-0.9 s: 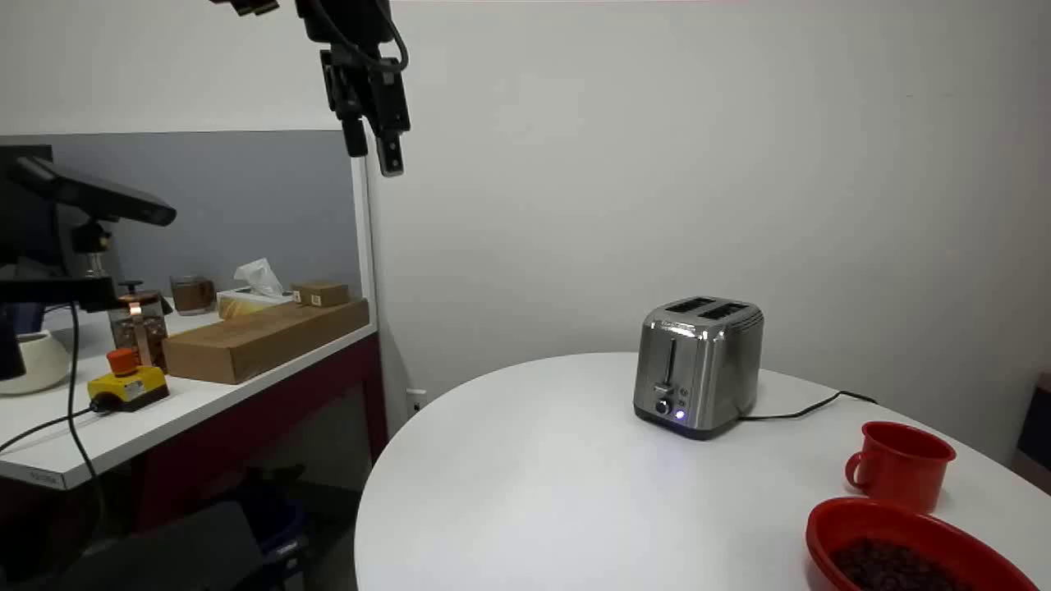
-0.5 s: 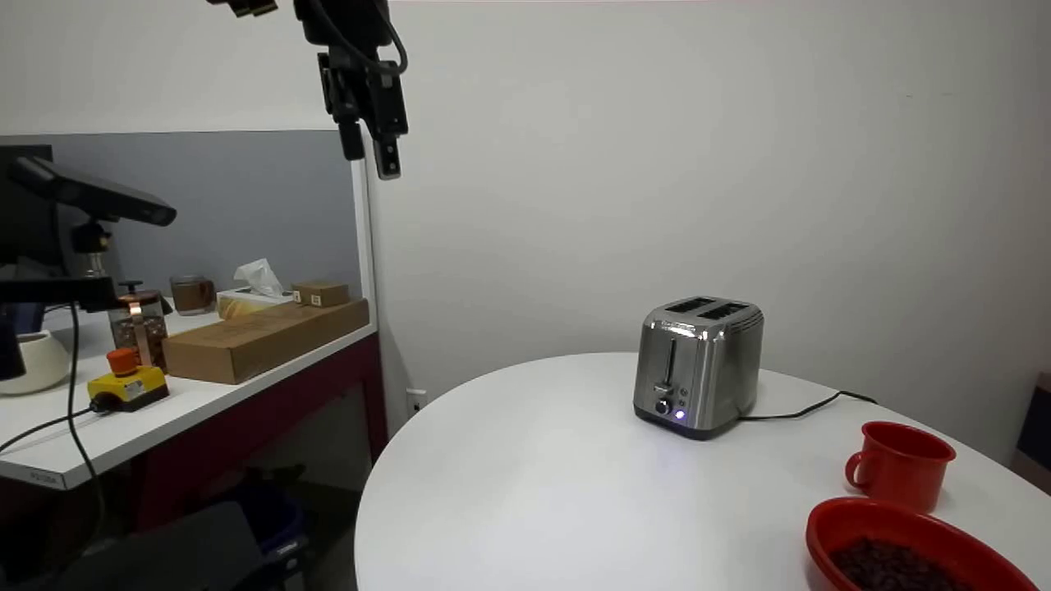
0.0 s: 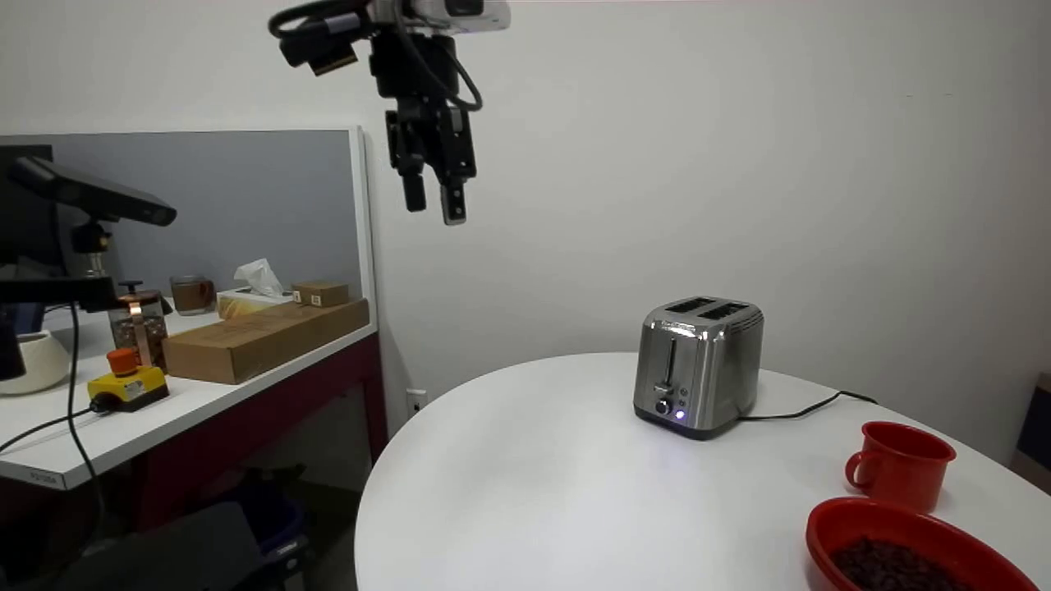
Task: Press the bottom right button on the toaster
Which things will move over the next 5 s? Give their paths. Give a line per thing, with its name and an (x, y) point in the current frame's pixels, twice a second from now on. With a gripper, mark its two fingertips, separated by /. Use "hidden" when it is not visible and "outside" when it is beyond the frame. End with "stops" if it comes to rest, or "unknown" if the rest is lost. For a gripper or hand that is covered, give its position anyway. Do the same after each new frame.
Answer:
gripper: (458, 224)/(423, 212) (590, 302)/(536, 298) (668, 354)/(609, 354) (705, 398)/(648, 388) (718, 402)/(663, 395) (718, 408)/(667, 402) (720, 436)/(669, 428) (720, 437)/(671, 428) (719, 429)/(672, 421) (728, 431)/(681, 421) (727, 436)/(681, 425)

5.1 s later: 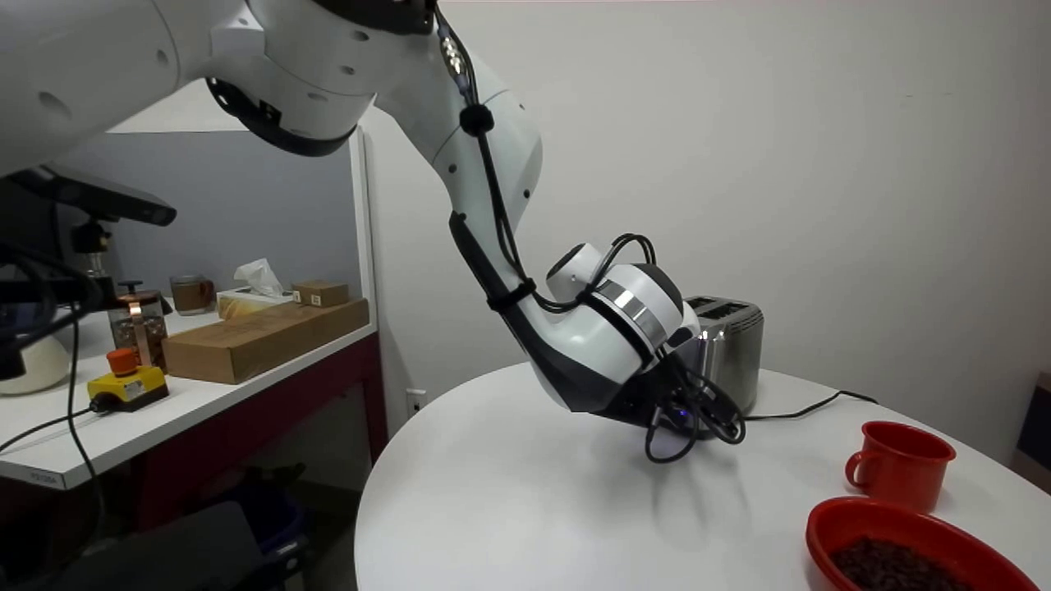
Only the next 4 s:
gripper: (726, 436)/(680, 425) (725, 437)/(679, 426) (723, 435)/(678, 424) (729, 430)/(682, 419) (676, 442)/(635, 421) (600, 430)/(566, 403) (582, 357)/(544, 335) (586, 307)/(536, 295) (586, 313)/(536, 300)

